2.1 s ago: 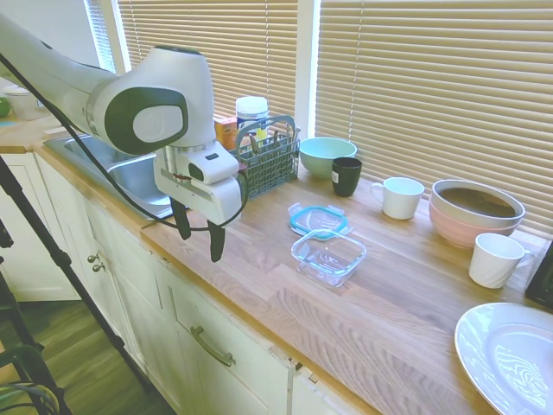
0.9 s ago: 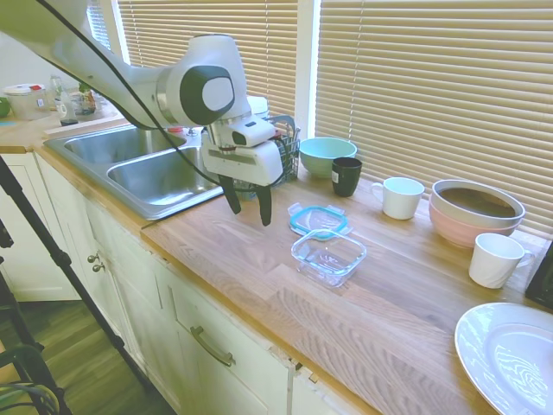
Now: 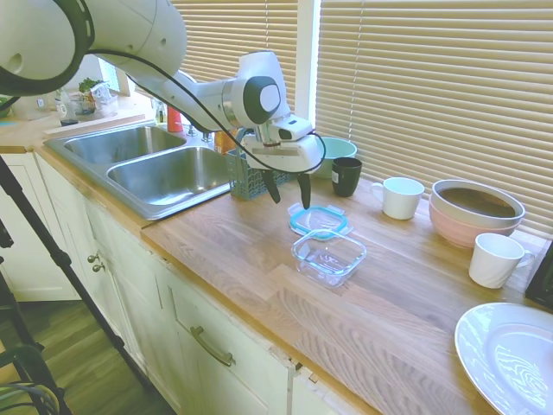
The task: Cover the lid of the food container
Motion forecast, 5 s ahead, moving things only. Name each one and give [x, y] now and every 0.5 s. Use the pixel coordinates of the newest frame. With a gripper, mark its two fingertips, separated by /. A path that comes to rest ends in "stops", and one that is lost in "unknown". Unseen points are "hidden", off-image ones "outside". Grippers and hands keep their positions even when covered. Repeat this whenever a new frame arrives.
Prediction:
clear lid with teal rim: [318, 221] [318, 221] [321, 223] [322, 223] [323, 224] [326, 225] [329, 227] [321, 217] [297, 202] [275, 193] [270, 192]
gripper: [305, 203]/[280, 199] [309, 206]/[285, 203] [318, 213]/[294, 210] [317, 211]/[293, 209] [316, 212]/[297, 210] [312, 213]/[303, 212] [310, 213]/[310, 213] [305, 196]/[305, 196] [282, 172]/[282, 172] [268, 162]/[268, 162] [260, 158]/[260, 158]

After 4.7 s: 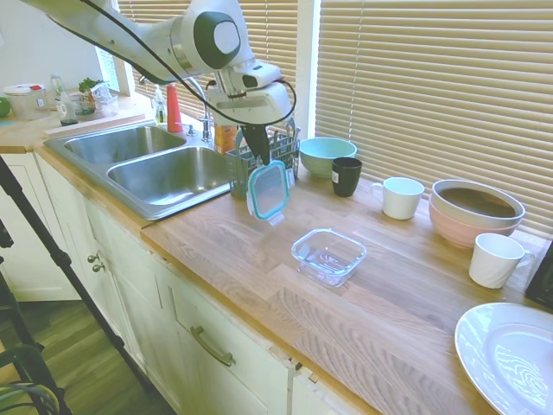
clear lid with teal rim: [269, 190] [271, 194] [273, 198] [277, 199] [270, 206] [276, 205] [287, 212] [295, 215] [298, 212] [302, 206] [308, 206]
gripper: [265, 160]/[265, 160] [260, 161]/[260, 161] [272, 163]/[272, 163] [279, 163]/[279, 163] [272, 171]/[272, 171] [274, 170]/[274, 170] [289, 177]/[289, 177] [299, 180]/[299, 180] [301, 176]/[301, 176] [304, 171]/[304, 171] [314, 173]/[314, 173]

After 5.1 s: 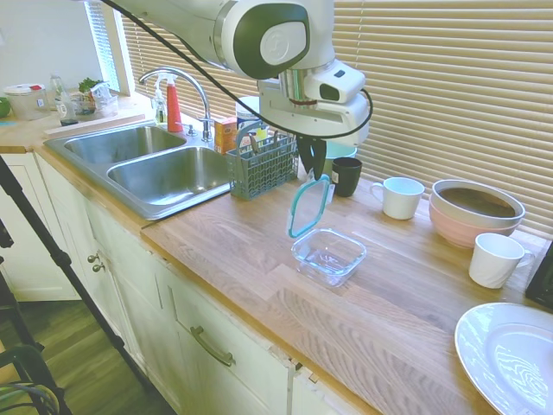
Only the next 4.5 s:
clear lid with teal rim: [308, 206] [317, 212] [319, 223] [322, 230] [325, 234] [328, 239] [334, 245] [338, 245] stops
gripper: [315, 174]/[315, 174] [332, 183]/[332, 183] [343, 204]/[343, 204] [359, 217]/[359, 217] [359, 226]/[359, 226] [359, 239]/[359, 239] [369, 251]/[369, 251] [373, 254]/[373, 254] [373, 256]/[372, 255] [384, 260]/[367, 250]

